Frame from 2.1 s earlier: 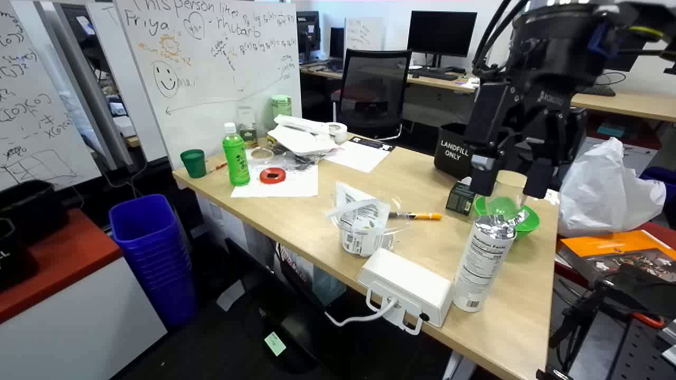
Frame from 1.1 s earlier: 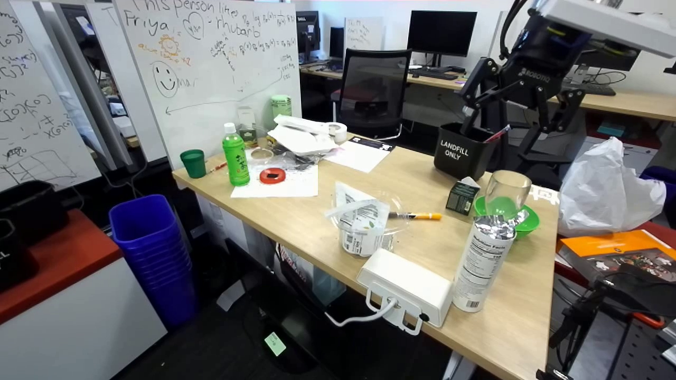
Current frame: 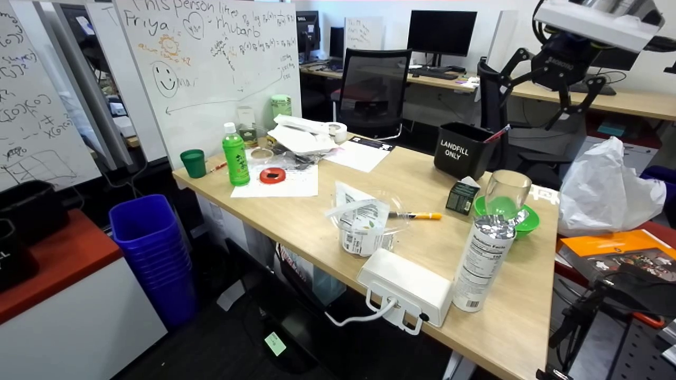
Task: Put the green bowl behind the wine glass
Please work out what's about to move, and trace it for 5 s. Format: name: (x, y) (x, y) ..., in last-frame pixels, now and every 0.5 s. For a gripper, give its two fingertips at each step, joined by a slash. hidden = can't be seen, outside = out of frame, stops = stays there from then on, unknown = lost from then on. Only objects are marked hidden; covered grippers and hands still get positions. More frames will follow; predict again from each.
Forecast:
gripper: (544, 129)/(500, 108) (548, 142)/(510, 122) (551, 143)/(516, 122) (556, 162)/(535, 142) (529, 184)/(518, 165) (525, 185)/(515, 167) (527, 187)/(519, 170) (517, 196)/(512, 180) (510, 202)/(506, 187) (506, 207)/(501, 192) (501, 208)/(498, 200)

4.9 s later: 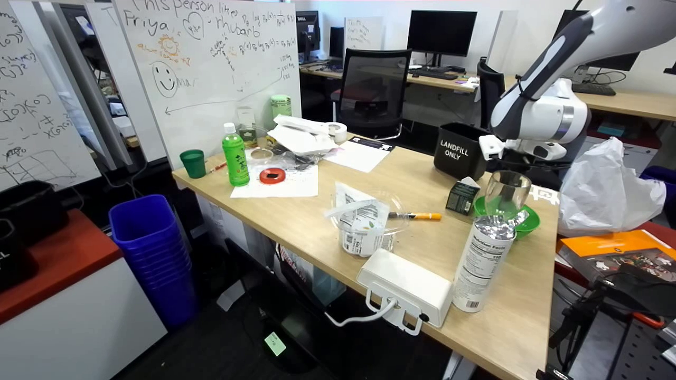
green bowl: (506, 218) (507, 216) (512, 207) (516, 188) (514, 158) (483, 141) (473, 170) (465, 202) (456, 233) stops
gripper: (502, 208)/(498, 199) (499, 205)/(498, 203) (503, 192)/(503, 191) (508, 183)/(507, 182) (507, 147)/(506, 146) (476, 126)/(476, 125) (440, 140)/(440, 139) (432, 187)/(431, 186) (438, 218)/(437, 217) (440, 221)/(431, 215) (445, 203)/(424, 189)

